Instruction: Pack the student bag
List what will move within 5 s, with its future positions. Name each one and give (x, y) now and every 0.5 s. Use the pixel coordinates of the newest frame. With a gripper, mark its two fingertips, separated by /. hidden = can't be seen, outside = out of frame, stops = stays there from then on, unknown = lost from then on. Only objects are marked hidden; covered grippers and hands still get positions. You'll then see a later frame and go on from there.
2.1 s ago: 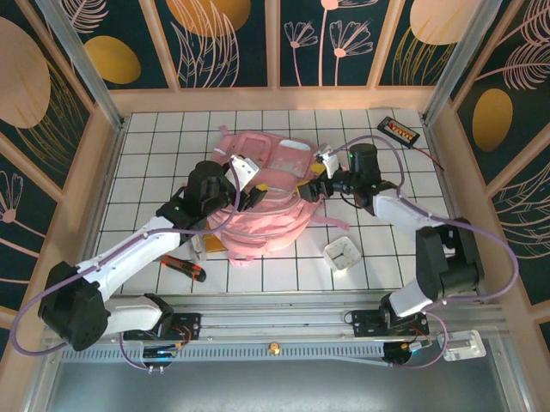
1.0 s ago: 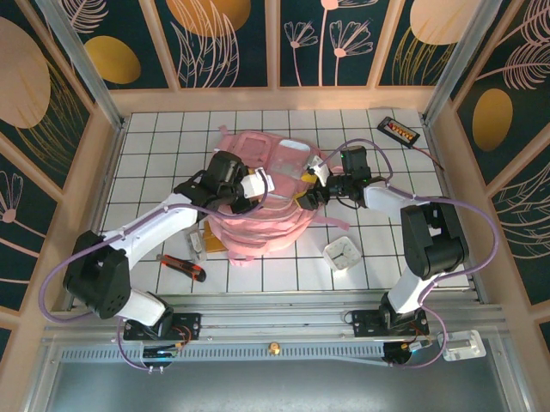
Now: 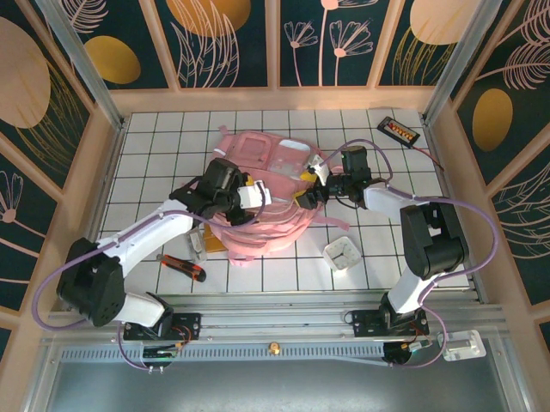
robot's left gripper: (252, 185)/(257, 213) (253, 192)/(257, 218) (259, 195)/(260, 200) (253, 197)/(253, 197) (253, 197)/(253, 197) (253, 197)/(253, 197) (253, 197)/(253, 197) (252, 196)/(252, 196) (252, 196)/(252, 196) (252, 196)/(252, 196) (255, 192)/(255, 192)
robot's right gripper: (293, 196)/(300, 179) (293, 196)/(300, 178) (293, 198)/(301, 181) (298, 196)/(305, 175) (289, 202)/(293, 183) (290, 200)/(293, 188) (291, 198)/(292, 194) (292, 200)/(293, 194) (290, 195)/(291, 189) (291, 196)/(291, 196) (291, 192)/(291, 192)

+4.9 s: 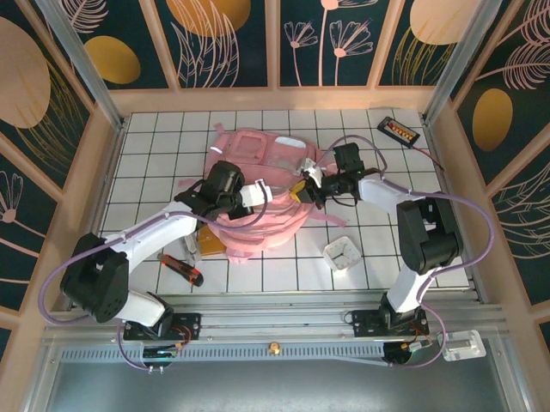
pink backpack: (260, 191) (261, 187) (262, 186) (262, 186) (263, 187) (264, 188) (265, 189) (268, 187) (271, 186) (273, 185) (276, 186)
robot's left gripper: (253, 195)/(253, 195) (263, 193)/(263, 193) (267, 195)/(267, 195) (268, 195)/(268, 195) (269, 196)/(269, 196) (270, 197)/(270, 197) (273, 195)/(274, 196) (277, 184)/(289, 205) (242, 174)/(261, 180) (232, 184)/(243, 178) (249, 175)/(249, 175)
robot's right gripper: (291, 195)/(291, 195) (293, 196)/(293, 196) (291, 200)/(292, 200) (289, 201)/(292, 199) (291, 202)/(294, 200) (295, 204)/(296, 203) (296, 205)/(297, 205) (296, 205)/(297, 205) (306, 198)/(306, 198) stops

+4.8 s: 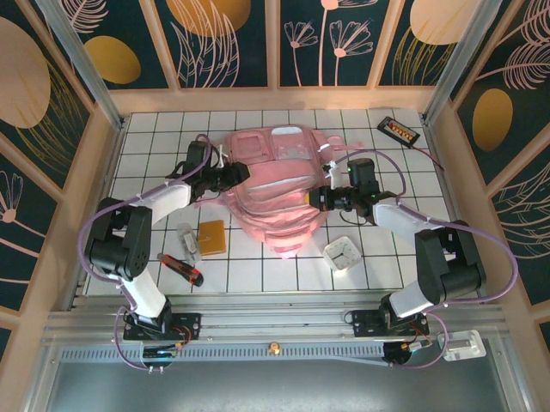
robot's left gripper: (242, 178)/(249, 174) (250, 179)/(250, 179) (249, 175)/(249, 175) (251, 173)/(251, 173) (245, 167)/(245, 167) (224, 160)/(245, 154) (232, 163)/(258, 177) (240, 166)/(263, 188) (266, 173)/(278, 201) (272, 165)/(282, 187) (281, 168)/(281, 169)
robot's right gripper: (306, 198)/(306, 198) (306, 200)/(306, 200) (278, 213)/(278, 213) (251, 214)/(251, 214) (231, 201)/(234, 203) (243, 195)/(256, 198) (299, 187)/(311, 197) (296, 177)/(307, 188) (294, 173)/(305, 185) (293, 171)/(304, 183) (299, 170)/(315, 183)

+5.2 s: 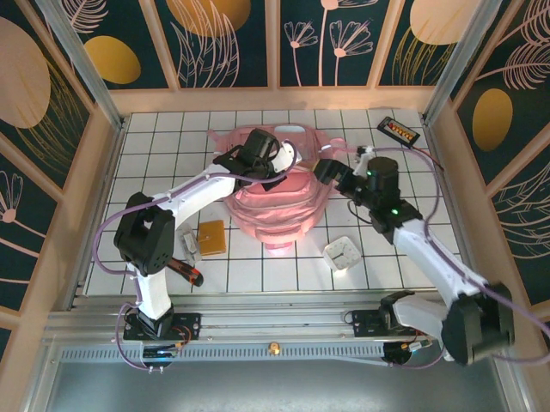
orange notebook: (211, 238) (211, 238) (211, 238) (211, 238) (220, 238) (240, 238) (279, 214) (302, 184) (295, 165) (282, 161) (277, 167)
robot's left gripper: (280, 169)/(281, 169) (276, 152)/(277, 153) (274, 151)/(275, 152) (274, 153)/(274, 154) (273, 154)/(273, 154) (273, 153)/(273, 153) (273, 149)/(273, 150) (275, 150)/(275, 150) (280, 153)/(280, 153) (281, 150)/(281, 150) (279, 145)/(280, 146)
robot's right gripper: (316, 165)/(336, 176) (266, 254)/(285, 246) (217, 265)/(235, 257) (213, 243)/(231, 239) (220, 237)/(222, 237) (241, 237)/(241, 237) (285, 224)/(285, 224) (322, 187)/(322, 187) (305, 170)/(305, 170) (285, 165)/(285, 165) (284, 159)/(293, 170)

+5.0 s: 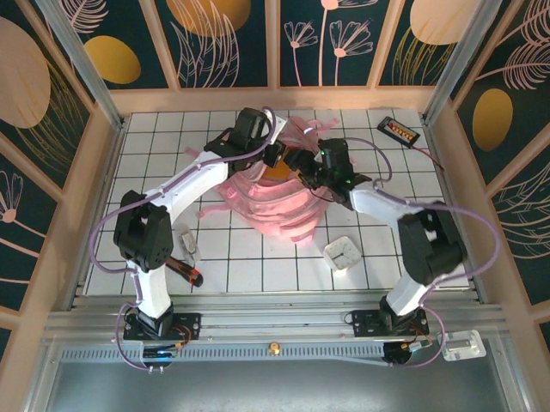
small gray and white stapler: (189, 244) (189, 244) (189, 244) (189, 244) (189, 244) hidden hidden (246, 220) (288, 189) (282, 175) (272, 173)
robot's left gripper: (280, 145)/(280, 146) (279, 147)/(280, 148) (272, 147)/(273, 148) (267, 148)/(268, 149) stops
robot's right gripper: (284, 160)/(293, 170) (257, 210)/(272, 207) (193, 258)/(209, 246) (180, 251)/(197, 238) (180, 246)/(197, 232) (197, 243)/(208, 234) (215, 244)/(226, 236) (236, 229)/(247, 225) (294, 181)/(302, 186) (282, 163)/(288, 172) (273, 157)/(282, 172)

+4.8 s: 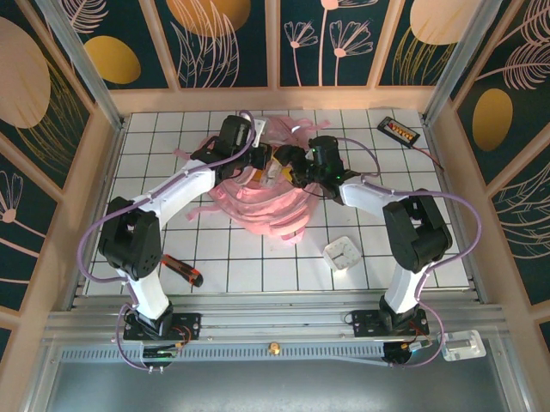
robot's left gripper: (268, 150)/(269, 150) (267, 152)/(268, 152) (268, 153)/(269, 153) (265, 153)/(284, 155) (229, 183)/(239, 175) (231, 184)/(237, 173) (229, 185)/(234, 172) (229, 185)/(234, 173) (227, 190)/(234, 179) (237, 186)/(241, 180) (250, 181)/(250, 181)
robot's right gripper: (274, 157)/(282, 171) (272, 157)/(274, 163) (273, 160)/(278, 170) (288, 176)/(298, 184) (276, 191)/(289, 197) (276, 194)/(291, 199) (278, 195)/(292, 201) (278, 196)/(292, 201) (272, 196)/(288, 199) (272, 198)/(287, 201) (262, 199)/(281, 201)

